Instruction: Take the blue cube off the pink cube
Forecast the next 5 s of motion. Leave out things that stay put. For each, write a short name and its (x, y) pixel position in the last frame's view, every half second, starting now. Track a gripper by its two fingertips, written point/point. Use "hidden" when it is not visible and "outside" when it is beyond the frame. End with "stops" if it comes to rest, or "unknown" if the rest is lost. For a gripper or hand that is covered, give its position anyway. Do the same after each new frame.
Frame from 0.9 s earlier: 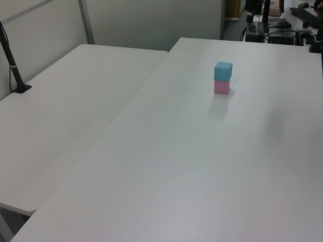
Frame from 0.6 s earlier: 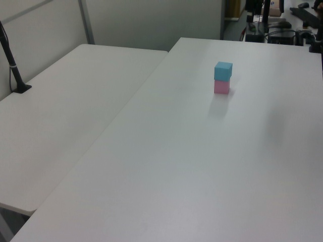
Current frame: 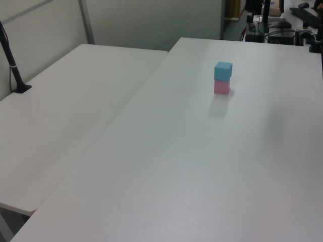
blue cube: (223, 72) (223, 72) (223, 72) (223, 72) (223, 72) (223, 72) (223, 72) (223, 73) (225, 70) (235, 61) (251, 63)
gripper: (258, 14)/(250, 22) (258, 14)/(250, 22) (258, 15)/(250, 23) (255, 21)/(251, 29) (242, 34)/(238, 43) (232, 51)/(226, 60) (227, 59)/(222, 68) (225, 66)/(220, 75) (224, 69)/(221, 75) (238, 55)/(234, 60) (253, 58)/(250, 63)

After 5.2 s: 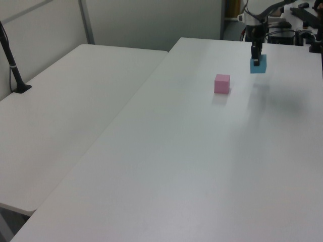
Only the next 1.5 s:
blue cube: (258, 64) (263, 75) stops
gripper: (259, 61)/(257, 66) (264, 72)/(263, 77) (265, 68)/(263, 77) (270, 45)/(265, 52)

